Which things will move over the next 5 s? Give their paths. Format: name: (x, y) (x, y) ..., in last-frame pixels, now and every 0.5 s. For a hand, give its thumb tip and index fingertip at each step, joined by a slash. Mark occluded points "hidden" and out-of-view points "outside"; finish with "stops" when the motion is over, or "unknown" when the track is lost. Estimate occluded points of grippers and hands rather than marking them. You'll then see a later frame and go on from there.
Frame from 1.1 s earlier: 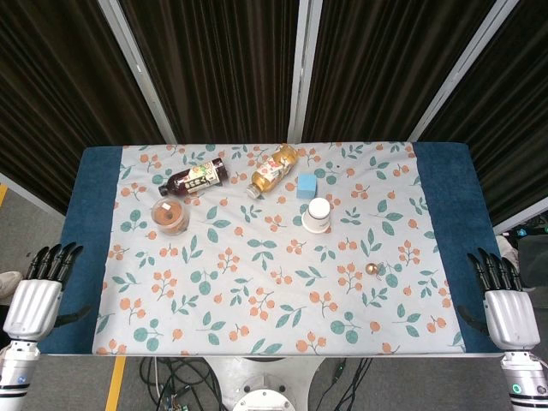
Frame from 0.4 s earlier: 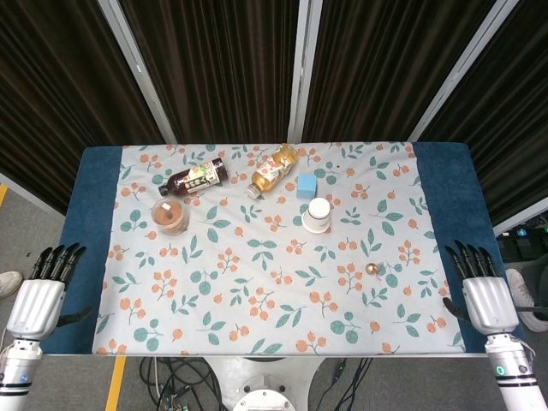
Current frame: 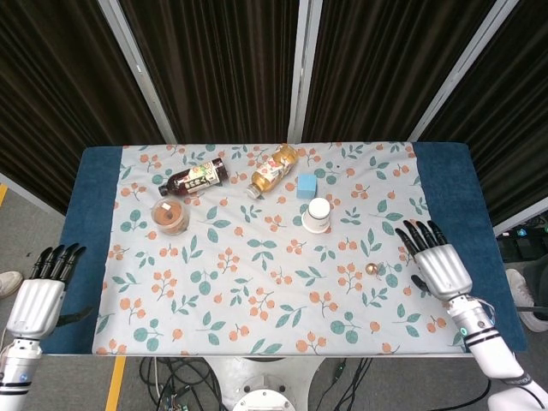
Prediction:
small golden bell: (372, 269) (372, 269) (372, 269) (372, 269) (372, 269) (372, 269) (372, 269) (371, 268) (369, 267) (370, 261) (392, 245)
right robot hand: (412, 277)/(396, 229) (387, 275)/(364, 233) (380, 274)/(362, 242) (377, 272)/(363, 249) (375, 271)/(364, 252) (374, 270)/(365, 254) (374, 270)/(366, 256) (374, 270)/(367, 257) (374, 268)/(367, 256) (377, 261)/(371, 250) (396, 246)/(392, 236)

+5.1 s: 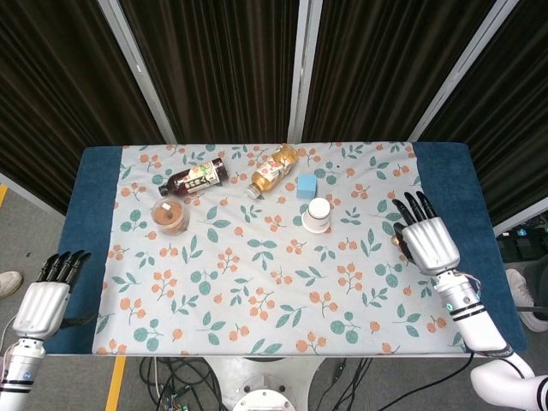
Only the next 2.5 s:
small golden bell: (397, 241) (391, 253) (378, 260) (369, 264) stops
right robot hand: (401, 243)/(396, 233) (400, 253)/(395, 240) (384, 260)/(379, 248) (374, 264)/(368, 253) (375, 267)/(366, 250) (381, 270)/(361, 226)

